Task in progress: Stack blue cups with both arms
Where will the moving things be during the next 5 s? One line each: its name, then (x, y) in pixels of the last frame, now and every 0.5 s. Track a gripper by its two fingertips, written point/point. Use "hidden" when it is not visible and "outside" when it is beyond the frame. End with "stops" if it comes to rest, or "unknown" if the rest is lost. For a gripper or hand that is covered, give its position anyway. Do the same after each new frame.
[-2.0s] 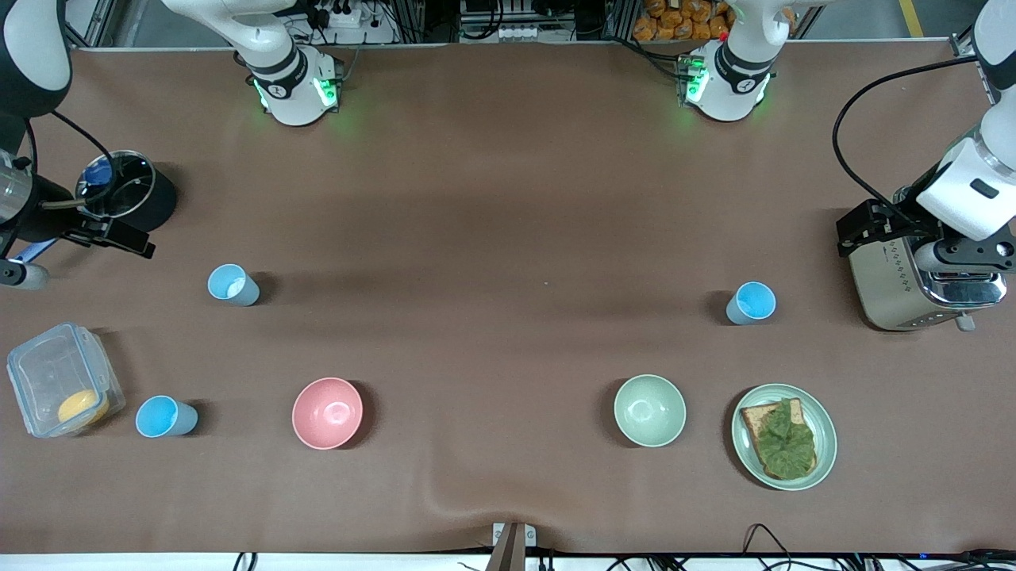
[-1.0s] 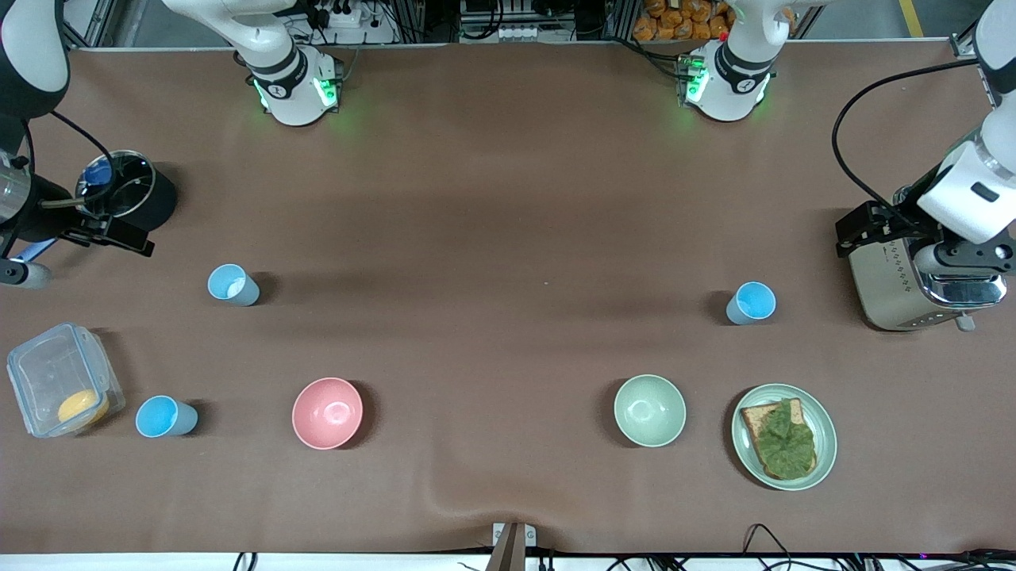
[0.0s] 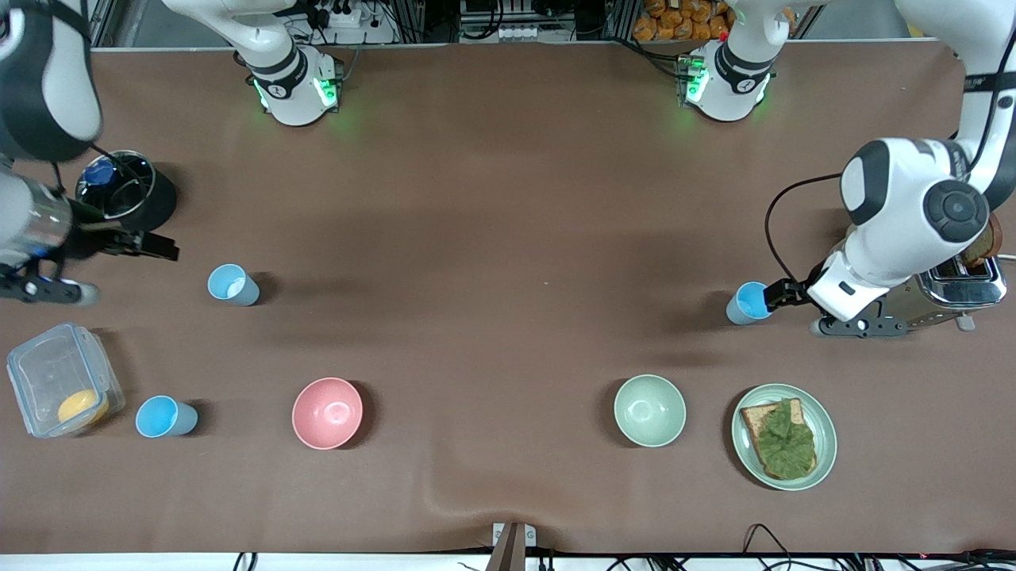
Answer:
pale blue cup: (233, 285) (233, 285) (235, 285) (241, 285) (246, 285) (266, 283) (354, 275) (430, 269) (445, 276) stops
bright blue cup: (751, 303) (751, 303) (750, 303) (748, 304) (746, 305) (745, 306) (745, 313) (747, 316) (736, 317) (701, 306) (630, 281)
robot's left gripper: (770, 309)/(819, 309) (752, 311)/(796, 310) (746, 306)/(788, 306) (743, 304)/(782, 304) (753, 307)/(761, 307) (756, 310)/(757, 310) (758, 317)/(760, 317) (762, 321)/(763, 321) (752, 323)/(754, 323) (729, 317)/(730, 317) (662, 293)/(664, 293)
robot's right gripper: (120, 249)/(175, 254) (183, 287)/(229, 292) (211, 280)/(253, 284) (223, 280)/(260, 284) (249, 281)/(253, 282) (274, 281)/(275, 281) (368, 273)/(369, 274) (445, 274)/(446, 275) (452, 280)/(458, 282) (401, 284)/(435, 301) (270, 286)/(318, 295)

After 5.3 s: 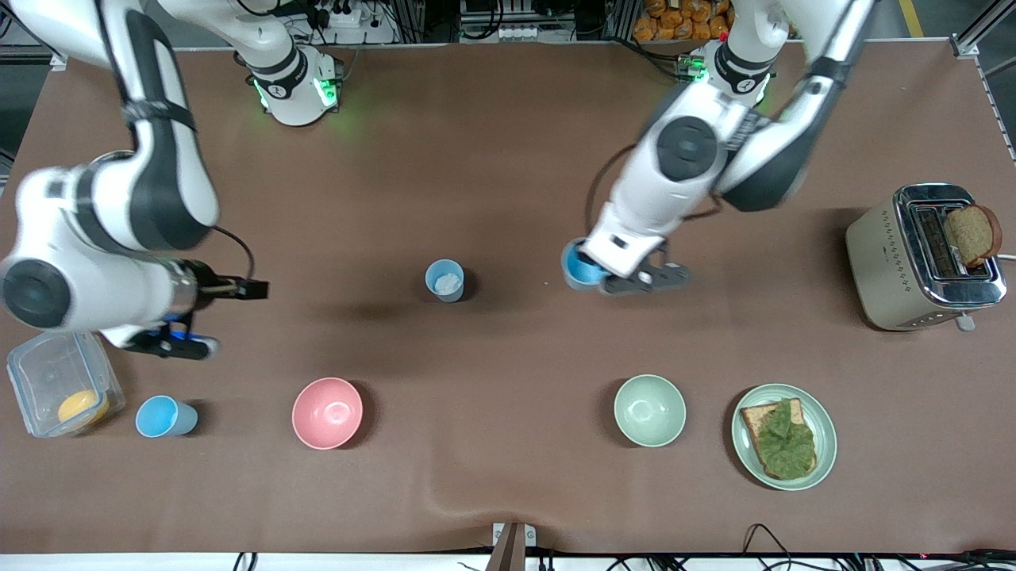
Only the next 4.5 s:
bright blue cup: (584, 265) (500, 260) (447, 259) (440, 264) (441, 270) stops
robot's left gripper: (599, 265)/(601, 265) (500, 245)/(501, 244) (460, 252)/(461, 251) (454, 260)/(456, 260) (450, 266)/(459, 263) (451, 293)/(483, 279) (500, 304)/(543, 281) (595, 296)/(649, 279) (729, 280)/(793, 276) (804, 229)/(875, 231)
robot's right gripper: (214, 280)/(265, 286) (155, 229)/(207, 235) (98, 220)/(157, 219) stops

